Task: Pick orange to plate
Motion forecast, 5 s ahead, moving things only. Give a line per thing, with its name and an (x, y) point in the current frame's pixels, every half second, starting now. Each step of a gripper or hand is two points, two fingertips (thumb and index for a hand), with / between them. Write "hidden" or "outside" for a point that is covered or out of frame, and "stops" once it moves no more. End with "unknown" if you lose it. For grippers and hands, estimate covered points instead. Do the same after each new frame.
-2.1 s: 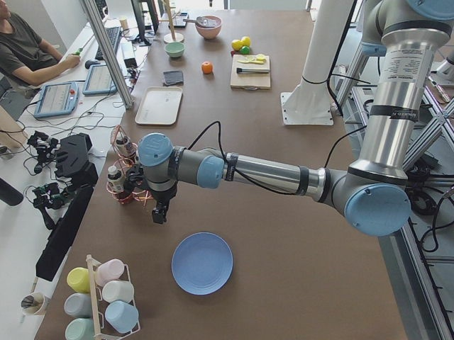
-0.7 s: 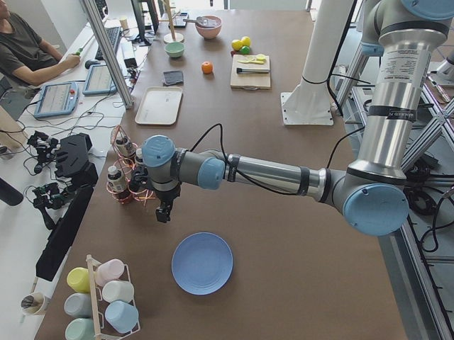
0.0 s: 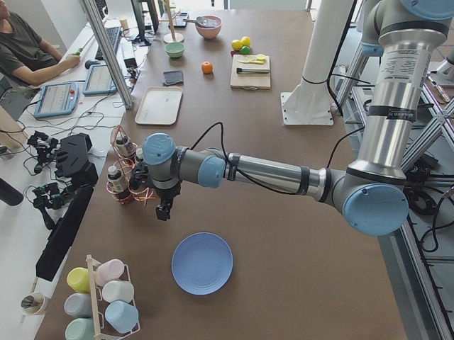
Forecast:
left gripper: (162, 220)/(165, 218) (162, 218)/(166, 216) (162, 215)/(166, 214) (164, 218)/(168, 217) (167, 223)/(170, 222) (169, 228)/(172, 226) (175, 253)/(178, 251) (181, 285)/(184, 282) (188, 318)/(191, 314) (184, 316)/(186, 313) (179, 306)/(182, 303)

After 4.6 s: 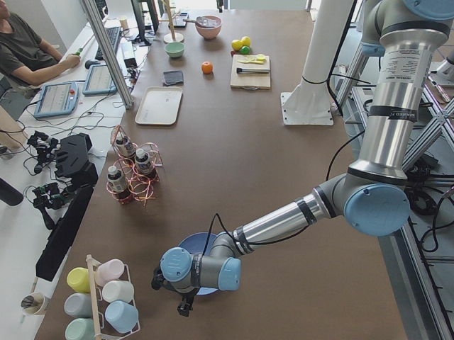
blue plate: (202, 263) (198, 256) (193, 250) (189, 243) (188, 179) (198, 131) (215, 109) (220, 107) (225, 106) stops
orange: (207, 67) (207, 67) (207, 67) (207, 67) (207, 67) (207, 67) (207, 67) (207, 67) (206, 67) hidden (223, 99)
left gripper: (183, 316)/(186, 312) (178, 305)/(181, 301) (174, 293)/(177, 290) (169, 282)/(172, 279) (176, 209)/(179, 207) (192, 152)/(194, 149) (213, 122)/(215, 120) (221, 120)/(223, 118) (228, 118)/(230, 116) (218, 126)/(221, 125) (205, 136)/(208, 135)
right gripper: (221, 13)/(221, 11) (220, 13)/(220, 11) (220, 14)/(220, 12) (220, 14)/(220, 12) (214, 25)/(214, 22) (208, 44)/(208, 41) (205, 63)/(205, 60) (206, 68)/(206, 64) (207, 71)/(207, 67) (213, 83)/(213, 78) (222, 101)/(223, 96)

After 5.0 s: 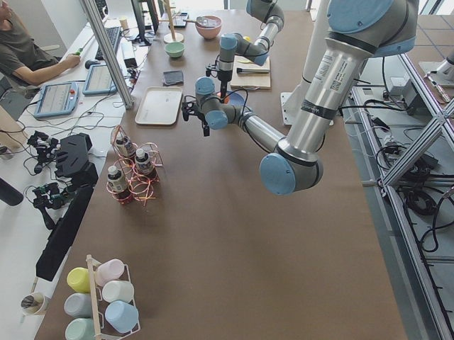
stick with green handle: (88, 42) (88, 42) (88, 42) (88, 42) (88, 42) (88, 42) (87, 42) (86, 41) (80, 40) (61, 35) (41, 29)
left gripper: (205, 136)/(208, 135) (202, 138)/(205, 137) (198, 139)/(202, 139) (189, 158)/(193, 157) (174, 193)/(179, 192) (161, 228)/(166, 227) (169, 235)/(174, 234) (177, 242)/(182, 241) (184, 247)/(189, 247) stops
right gripper: (222, 101)/(223, 96) (221, 100)/(223, 95) (220, 100)/(222, 94) (218, 81)/(220, 77) (216, 46)/(216, 43) (213, 11)/(213, 9) outside outside outside outside outside
hand on the left: (75, 55)/(80, 58) (75, 55)/(80, 58) (75, 55)/(80, 58) (75, 55)/(80, 58) (75, 55)/(80, 58) (74, 55)/(79, 58) (73, 54)/(78, 57) (72, 53)/(77, 57) (67, 52)/(72, 55) (54, 49)/(59, 49) (40, 46)/(46, 44)

